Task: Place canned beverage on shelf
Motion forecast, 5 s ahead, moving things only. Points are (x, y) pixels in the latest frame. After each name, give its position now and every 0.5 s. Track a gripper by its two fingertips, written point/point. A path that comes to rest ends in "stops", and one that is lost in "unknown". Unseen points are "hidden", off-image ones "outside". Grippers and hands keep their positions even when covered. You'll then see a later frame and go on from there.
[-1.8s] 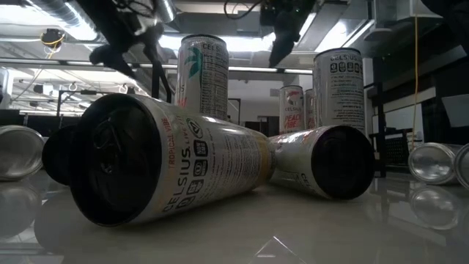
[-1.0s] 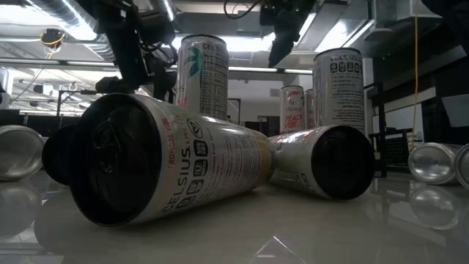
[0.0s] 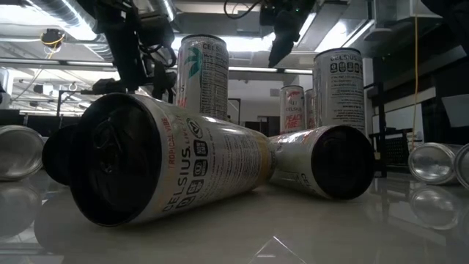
blue and silver can: hidden hidden hidden hidden hidden hidden hidden hidden hidden (145, 116) (131, 117)
robot's left gripper: (132, 117)/(157, 115) (131, 117)/(155, 116) (131, 118)/(155, 116) (131, 118)/(155, 116) (133, 118)/(153, 116) (136, 116)/(154, 115) (137, 112)/(152, 109) (144, 112)/(154, 108) (147, 111)/(154, 106) (145, 102)/(148, 95) (127, 99)/(129, 89)

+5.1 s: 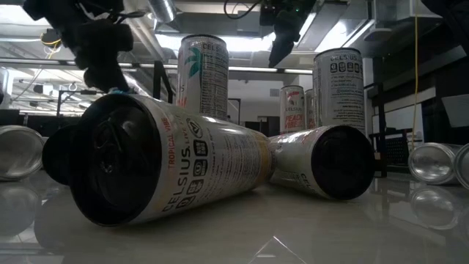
robot's left gripper: (124, 101)/(125, 91) (119, 107)/(118, 98) (119, 108)/(119, 101) (116, 112)/(119, 100) (124, 100)/(127, 87) (130, 89)/(134, 75) (126, 92)/(132, 77) (125, 90)/(131, 79) (119, 97)/(127, 89) (120, 107)/(128, 106) (120, 108)/(126, 107)

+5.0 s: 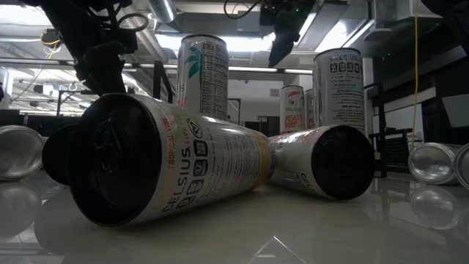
blue and silver can: hidden hidden hidden (156, 11) (182, 14) (192, 35) hidden hidden hidden hidden hidden
robot's left gripper: (120, 108)/(126, 107) (120, 108)/(124, 106) (119, 66)/(119, 58) (141, 2)/outside outside (206, 44)/(203, 36) (199, 75)/(196, 69) (195, 86)/(193, 82) (193, 88)/(189, 84) stops

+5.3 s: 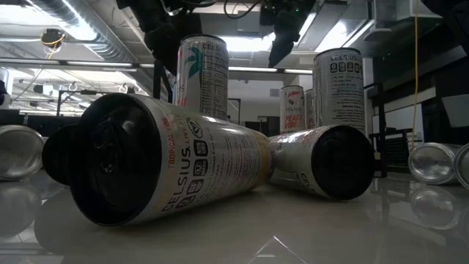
robot's left gripper: (192, 88)/(189, 85) (190, 89)/(186, 86) (191, 89)/(188, 85) (191, 89)/(188, 85) (192, 89)/(189, 84) (191, 84)/(189, 78) (190, 54)/(190, 42) (189, 45)/(187, 27) (198, 19)/outside (197, 6)/outside (196, 4)/outside
robot's right gripper: (269, 61)/(269, 68) (269, 61)/(269, 68) (269, 61)/(269, 68) (269, 61)/(269, 68) (269, 61)/(269, 68) (270, 61)/(270, 68) (284, 27)/(280, 37) outside/(313, 1) outside/(393, 8) outside/(468, 46) outside

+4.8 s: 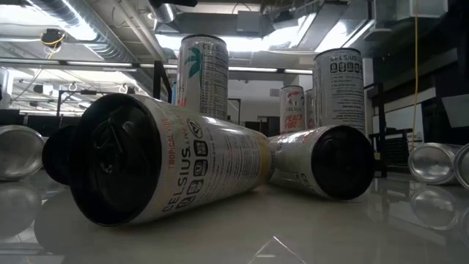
silver can with blue band: (466, 166) (466, 166) (466, 166) (466, 166) (464, 165) (465, 165) (466, 166) (463, 148) hidden hidden (359, 2)
robot's left gripper: (196, 4)/outside (196, 5)/outside (195, 5)/outside (195, 5)/outside (195, 5)/outside (195, 7)/outside (195, 7)/outside (195, 7)/outside outside outside outside
robot's right gripper: outside outside outside outside outside outside outside outside outside/(459, 83) outside outside

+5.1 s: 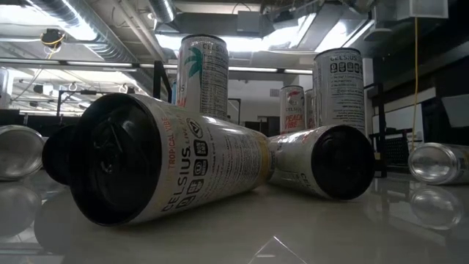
silver can with blue band: (359, 2) (351, 3) (343, 2) (339, 0) hidden hidden (378, 2) (388, 2) (401, 1) (407, 1) (410, 1)
robot's right gripper: outside outside outside outside outside outside outside outside outside stops

